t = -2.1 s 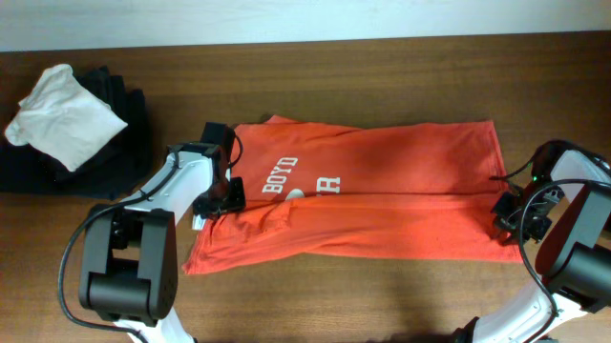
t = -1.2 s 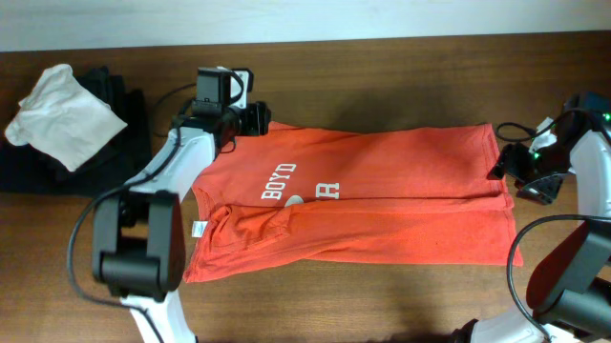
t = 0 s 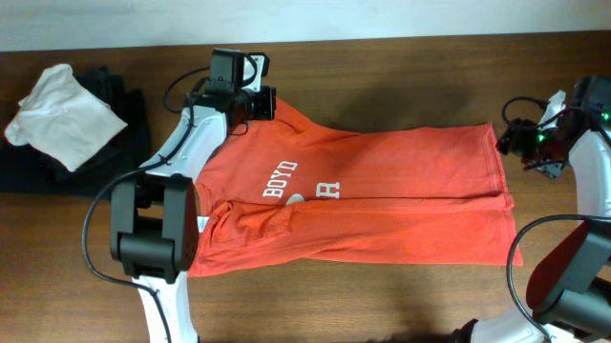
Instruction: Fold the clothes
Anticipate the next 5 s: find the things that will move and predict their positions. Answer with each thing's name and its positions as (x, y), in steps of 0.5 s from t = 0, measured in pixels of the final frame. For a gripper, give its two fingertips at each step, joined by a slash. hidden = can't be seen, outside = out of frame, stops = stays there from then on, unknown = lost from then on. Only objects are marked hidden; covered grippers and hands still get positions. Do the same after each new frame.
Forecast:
red printed T-shirt: (346, 196) (347, 197) (347, 197) (345, 205) (343, 213) (343, 223) stops
robot's left gripper: (272, 100)/(272, 100) (263, 122)/(263, 122) (261, 123)/(261, 123) (257, 122)/(257, 122) (236, 154)/(236, 154) (223, 203)/(223, 203) (229, 224)/(229, 224) (223, 203)/(247, 203) (236, 191)/(252, 191) (217, 226)/(217, 226) (200, 274)/(200, 274)
robot's right gripper: (497, 143)/(527, 159) (485, 127)/(512, 140) (466, 123)/(486, 130) (478, 137)/(479, 137) (510, 182)/(510, 182) (523, 205)/(523, 205) (514, 227)/(525, 231) (496, 219)/(513, 226) (488, 221)/(505, 229) stops

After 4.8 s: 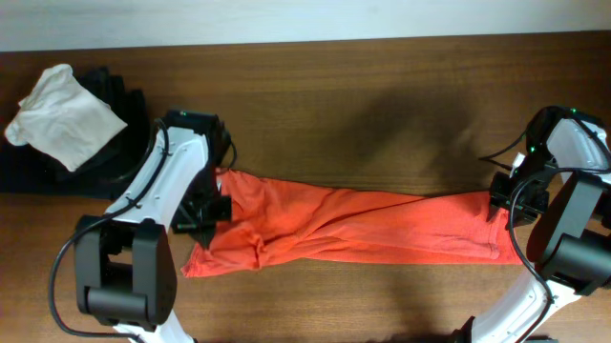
red printed T-shirt: (344, 226) (344, 227) (344, 227) (344, 226) (344, 226) (344, 226) (341, 223) (337, 220) (329, 220) stops
robot's left gripper: (207, 249)/(207, 249) (205, 261)/(205, 261) (244, 196)/(244, 196) (242, 193)/(244, 192) (200, 168)/(225, 159) (192, 171)/(218, 161) (192, 171)/(218, 161) (191, 171)/(219, 161) (191, 171)/(219, 161) (190, 181)/(221, 170) (231, 233)/(259, 225)
robot's right gripper: (488, 220)/(505, 228) (488, 220)/(505, 228) (488, 220)/(505, 228) (487, 219)/(507, 228) (488, 208)/(523, 226) (492, 224)/(509, 231) (527, 183)/(527, 183) (428, 176)/(428, 176) (374, 197)/(382, 196) (408, 193)/(428, 193) (453, 181)/(477, 186)

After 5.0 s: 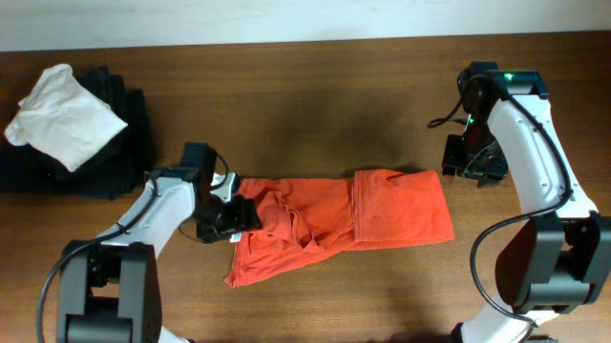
red printed T-shirt: (329, 220) (329, 220) (330, 220) (331, 220) (285, 210) (291, 212) (306, 215) (305, 213) stops
robot's left gripper: (231, 233)/(259, 225) (237, 236)/(259, 232) (224, 230)/(251, 224) (243, 234)/(255, 231) (205, 209)/(205, 209) (253, 183)/(253, 183) (321, 197)/(321, 197) (323, 196)/(334, 199) (226, 151)/(246, 146) (236, 178)/(254, 173) (235, 177)/(255, 171)
robot's right gripper: (453, 181)/(477, 186) (453, 183)/(478, 188) (453, 183)/(478, 188) (453, 183)/(478, 188) (457, 184)/(482, 188) (458, 184)/(484, 188) (457, 187)/(486, 191) (448, 183)/(485, 188) (351, 171)/(380, 160) (294, 185)/(318, 173) (313, 186)/(314, 185)

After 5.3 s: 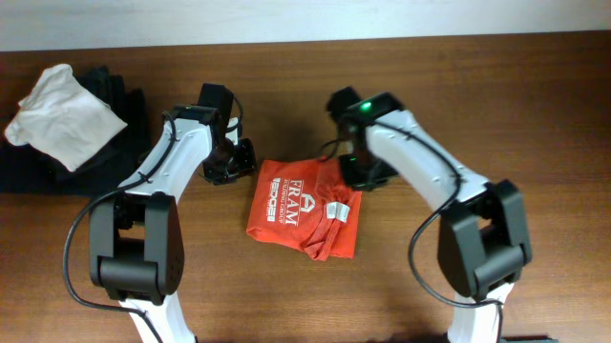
red printed T-shirt: (305, 208) (305, 208) (306, 209) (310, 209) (312, 209) (310, 208) (295, 196) (292, 191) (294, 195) stops
robot's left gripper: (235, 177)/(255, 171) (236, 177)/(255, 171) (236, 177)/(255, 171) (241, 175)/(261, 169) (258, 200)/(278, 196) (272, 212)/(293, 211) (244, 159)/(266, 156) (265, 171)/(290, 170) (296, 245)/(317, 247) (238, 165)/(271, 163) (235, 180)/(263, 174)
robot's right gripper: (367, 189)/(372, 187) (344, 176)/(362, 175) (356, 193)/(356, 193) (376, 201)/(394, 199) (375, 167)/(391, 164) (371, 197)/(382, 195) (341, 227)/(352, 225) (388, 191)/(400, 191) (395, 193)/(408, 193) stops

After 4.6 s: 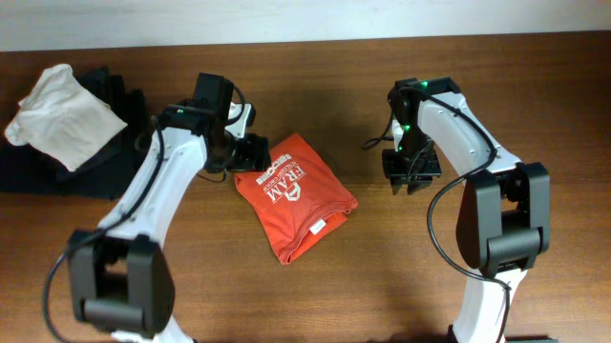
red printed T-shirt: (295, 195) (296, 195) (282, 176) (270, 161) (289, 160) (291, 159) (294, 147) (255, 114) (170, 65) (76, 74) (67, 117)
robot's left gripper: (236, 163)/(269, 162) (246, 179)/(264, 175) (222, 122)/(256, 117) (229, 186)/(265, 175) (272, 194)/(274, 193) (262, 183)/(276, 174) (292, 163)/(292, 163) (239, 144)/(239, 144) (154, 55)/(154, 54) (54, 65)/(54, 65) (52, 127)/(75, 110)

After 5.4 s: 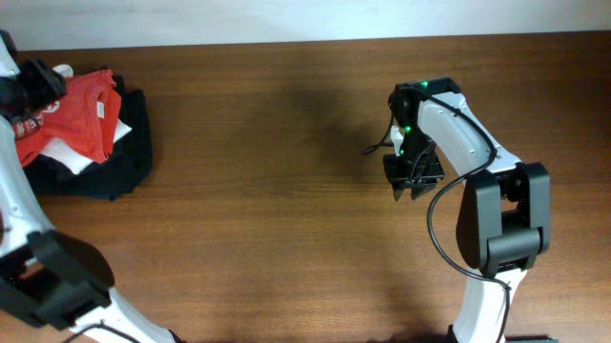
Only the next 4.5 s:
robot's left gripper: (39, 95)/(62, 80) (65, 126)/(87, 109) (158, 131)/(205, 120) (163, 185)/(211, 176) (136, 219)/(193, 213) (142, 232)/(197, 226) stops
robot's right gripper: (398, 199)/(413, 198) (395, 199)/(410, 198) (425, 178)/(466, 194) (431, 215)/(474, 229) (459, 221)/(515, 224) (471, 228)/(531, 233) (471, 229)/(531, 234) (462, 215)/(527, 208) (447, 197)/(506, 191) (437, 208)/(490, 205)

